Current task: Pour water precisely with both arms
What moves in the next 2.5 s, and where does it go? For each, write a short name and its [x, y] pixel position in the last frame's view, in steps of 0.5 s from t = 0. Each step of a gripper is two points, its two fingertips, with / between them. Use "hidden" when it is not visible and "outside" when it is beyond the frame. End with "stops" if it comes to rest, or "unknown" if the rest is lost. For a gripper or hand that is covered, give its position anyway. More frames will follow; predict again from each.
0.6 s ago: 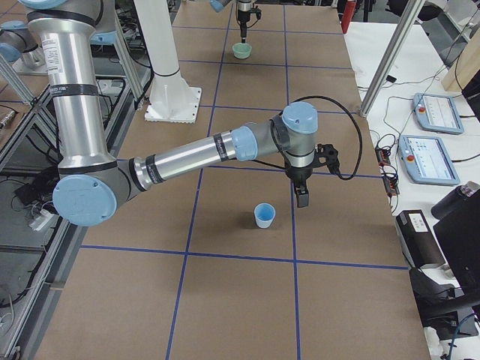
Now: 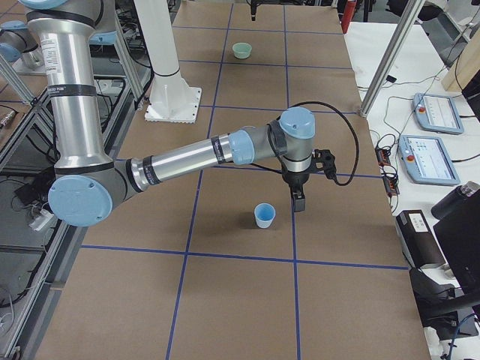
robot's left gripper: [253, 17]/[252, 24] outside outside outside/[265, 1] outside/[268, 1] outside/[271, 0]
robot's right gripper: [292, 187]/[297, 210] [289, 192]/[293, 215] [280, 199]/[281, 224] [276, 209]/[276, 234] [272, 216]/[270, 242] [272, 216]/[270, 242]

